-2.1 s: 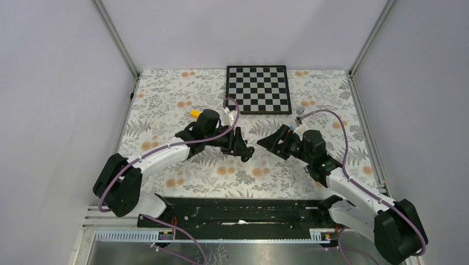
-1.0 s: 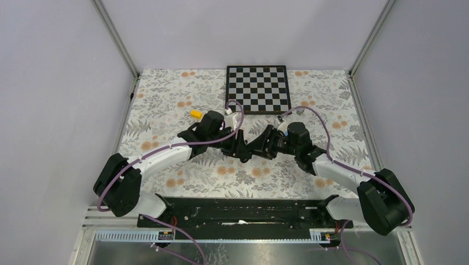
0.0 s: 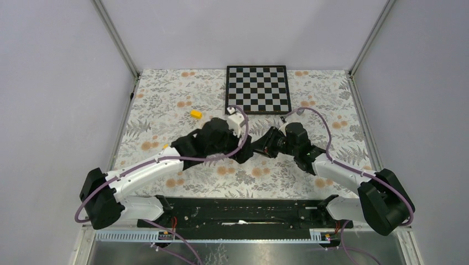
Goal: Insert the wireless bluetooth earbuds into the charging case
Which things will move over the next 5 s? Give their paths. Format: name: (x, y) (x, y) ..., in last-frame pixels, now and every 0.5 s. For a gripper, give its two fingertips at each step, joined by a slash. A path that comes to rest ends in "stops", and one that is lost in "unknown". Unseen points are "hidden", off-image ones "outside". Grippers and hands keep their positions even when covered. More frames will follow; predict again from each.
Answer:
black charging case: (245, 154) hidden hidden hidden hidden hidden hidden (246, 130) stops
robot's left gripper: (239, 144)/(253, 154) (242, 149)/(255, 162) (243, 148)/(251, 157) (243, 150)/(245, 152) (244, 154)/(246, 156) (242, 156)/(244, 158) (241, 138)/(242, 139) stops
robot's right gripper: (249, 146)/(251, 148) (250, 144)/(252, 146) (250, 143)/(252, 145) (250, 142)/(252, 144) (249, 137)/(255, 146) (266, 128)/(275, 140) (266, 135)/(273, 136) (255, 144)/(256, 135) (248, 137)/(250, 129) (247, 129)/(247, 125) (245, 129)/(245, 128)

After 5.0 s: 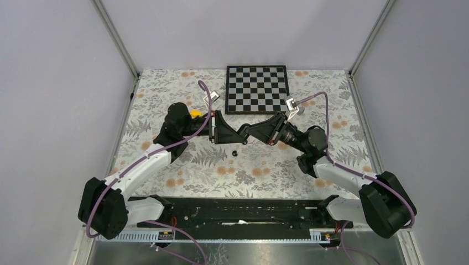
black charging case: (244, 132) (243, 137) (241, 142) (241, 143) (240, 143) (240, 143) (238, 143) (237, 142) (237, 136) (237, 142) (237, 142)
robot's left gripper: (243, 137)/(243, 138) (239, 134)/(240, 136) (238, 138)/(240, 140) (242, 141)/(242, 142) (242, 142)/(242, 142) (241, 145)/(241, 146) (239, 144)/(239, 145) (238, 140)/(238, 141) (237, 134)/(238, 134) (235, 146)/(237, 145) (236, 141)/(238, 140)
robot's right gripper: (245, 128)/(245, 127) (243, 137)/(243, 135) (243, 137)/(243, 136) (242, 138)/(242, 136) (242, 138)/(242, 137) (242, 144)/(242, 142) (242, 149)/(241, 142) (241, 142)/(242, 136) (240, 136)/(244, 132) (244, 144)/(254, 146) (241, 144)/(249, 147)

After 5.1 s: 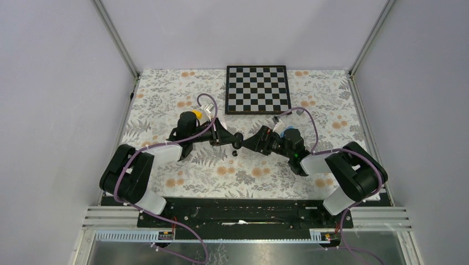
black charging case: (237, 141) (238, 141) (237, 141) (236, 141) (230, 141) (215, 140) (213, 144) stops
robot's left gripper: (237, 140)/(238, 139) (237, 140)/(238, 139) (237, 140)/(238, 139) (235, 140)/(236, 139) (232, 142)/(233, 140) (214, 139)/(216, 138) (212, 144)/(214, 142) stops

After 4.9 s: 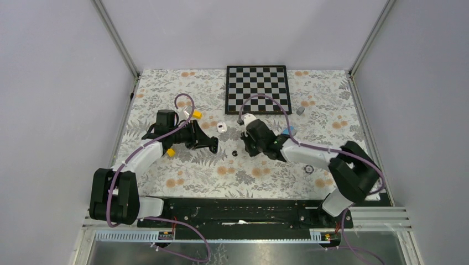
black charging case: (214, 145) (214, 146) (214, 146) (214, 146) (214, 146) (214, 146) (214, 146) (216, 147) (223, 150) (228, 151) (229, 148)
black earbud: hidden hidden hidden (265, 171) (265, 171) (265, 171) (264, 171) (263, 169) (260, 162) (247, 151) (237, 147)
robot's left gripper: (212, 144)/(214, 143) (213, 144)/(215, 143) (213, 145)/(214, 143) (213, 144)/(215, 143) (213, 144)/(215, 143) (213, 144)/(215, 143) (213, 144)/(215, 143) (213, 144)/(215, 143) (223, 151)/(225, 150) (227, 149)/(229, 149) (228, 145)/(230, 145)
robot's right gripper: (247, 149)/(247, 149) (262, 168)/(263, 167) (258, 167)/(266, 164) (269, 171)/(269, 171) (268, 168)/(271, 168) (267, 170)/(271, 170) (264, 168)/(269, 168) (265, 167)/(265, 167) (263, 159)/(263, 159) (248, 146)/(248, 146) (237, 145)/(237, 145)

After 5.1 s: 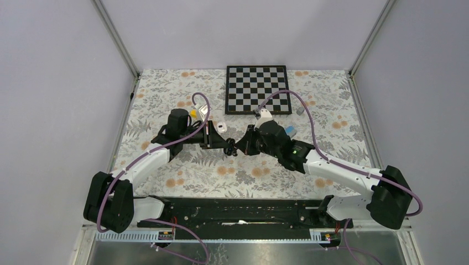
black charging case: (229, 147) (229, 147) (230, 147) (230, 147) (230, 148) (229, 148) (220, 147) (211, 143) stops
robot's left gripper: (228, 145)/(230, 145) (228, 145)/(230, 145) (229, 146)/(231, 146) (229, 146)/(231, 146) (229, 147)/(231, 147) (229, 149)/(231, 149) (217, 145)/(219, 144) (209, 142)/(211, 141) stops
robot's right gripper: (236, 144)/(236, 144) (236, 142)/(236, 142) (236, 141)/(236, 141) (234, 140)/(234, 140) (230, 140)/(235, 140) (233, 135)/(241, 135) (244, 147)/(253, 145) (230, 156)/(234, 155) (227, 155)/(231, 154) (230, 154)/(234, 153) (232, 153)/(236, 151)

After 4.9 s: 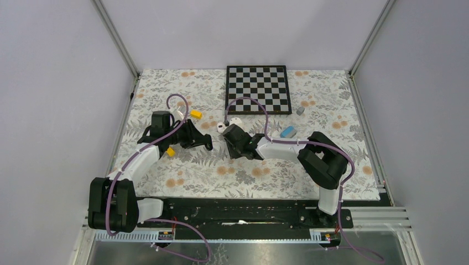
black charging case: (208, 142) (208, 142) (208, 142) (212, 141) (213, 140) (213, 139) (213, 138) (214, 138) (224, 143) (245, 154) (250, 155)
black earbud: hidden hidden hidden (227, 140) (224, 140) (221, 140) (218, 140) hidden hidden hidden hidden
robot's left gripper: (207, 142)/(209, 140) (207, 142)/(209, 140) (207, 142)/(209, 140) (211, 141)/(212, 139) (213, 137)/(214, 136) (213, 137)/(214, 136) (212, 137)/(214, 136) (212, 137)/(214, 136) (214, 137)/(215, 136) (248, 155)/(249, 154) (246, 156)/(248, 155)
robot's right gripper: (231, 153)/(236, 151) (236, 151)/(238, 150) (239, 150)/(239, 150) (232, 140)/(232, 140) (222, 140)/(222, 140) (220, 142)/(220, 142) (218, 140)/(218, 140) (215, 140)/(220, 140) (235, 135)/(246, 135) (283, 139)/(296, 143) (289, 147)/(303, 152)

